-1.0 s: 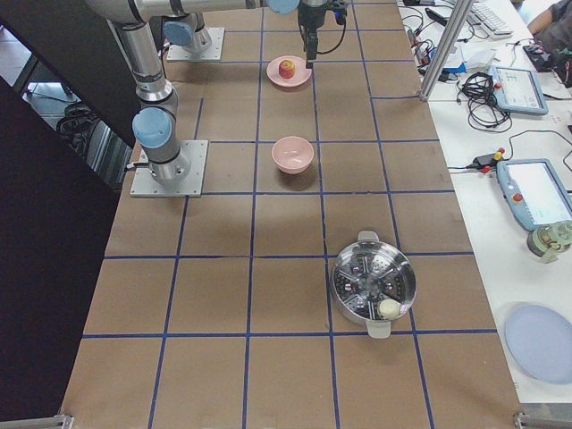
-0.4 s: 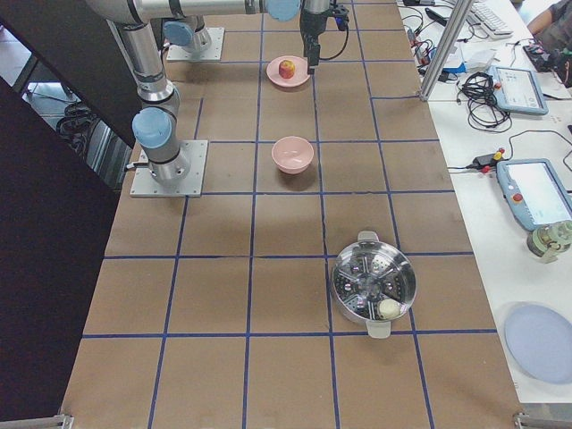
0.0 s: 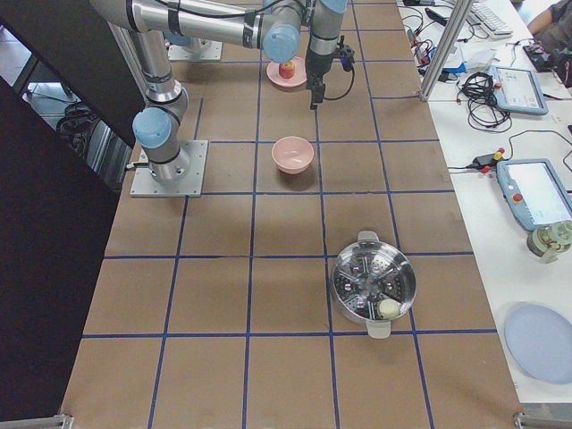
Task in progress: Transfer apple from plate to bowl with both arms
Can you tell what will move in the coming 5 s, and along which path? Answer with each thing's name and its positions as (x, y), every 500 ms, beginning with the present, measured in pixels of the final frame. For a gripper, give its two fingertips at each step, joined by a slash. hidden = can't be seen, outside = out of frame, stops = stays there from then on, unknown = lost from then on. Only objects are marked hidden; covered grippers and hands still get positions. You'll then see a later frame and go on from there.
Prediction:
pink bowl: (292, 155) (292, 155) (292, 155) (293, 149) (295, 126) (294, 116) (293, 110) stops
red-yellow apple: (287, 69) hidden (287, 69) (287, 69) hidden hidden hidden hidden hidden (295, 70) (294, 78)
left gripper: outside outside (288, 39)/(288, 33) (287, 68)/(287, 61) (287, 73)/(287, 65) (287, 73)/(287, 66) (287, 73)/(287, 66) (287, 71)/(287, 65) (288, 67)/(288, 60) (292, 71)/(292, 64) (293, 83)/(293, 76)
right gripper: (314, 110)/(314, 102) (309, 151)/(309, 142) (299, 176)/(299, 167) (294, 169)/(294, 162) (296, 144)/(296, 139) (294, 132)/(294, 128) (293, 123)/(293, 119) (295, 117)/(295, 112) (307, 116)/(307, 110) (313, 94)/(313, 87) (314, 81)/(314, 74)

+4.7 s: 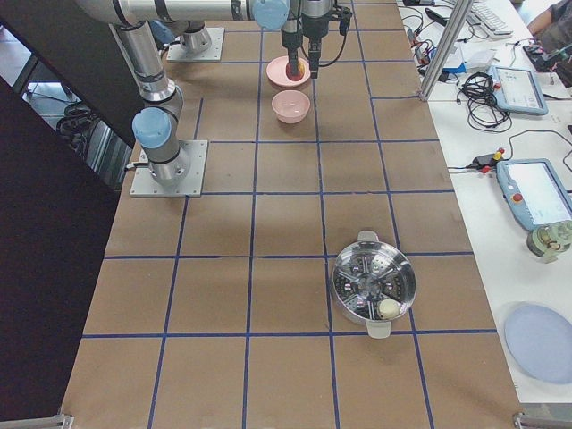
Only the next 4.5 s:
red-yellow apple: (295, 70) (293, 85) (291, 97) (291, 100) stops
left gripper: (294, 75)/(294, 68) (292, 90)/(292, 83) (290, 94)/(290, 87) (289, 77)/(289, 69) (287, 59)/(287, 51) outside outside outside outside outside

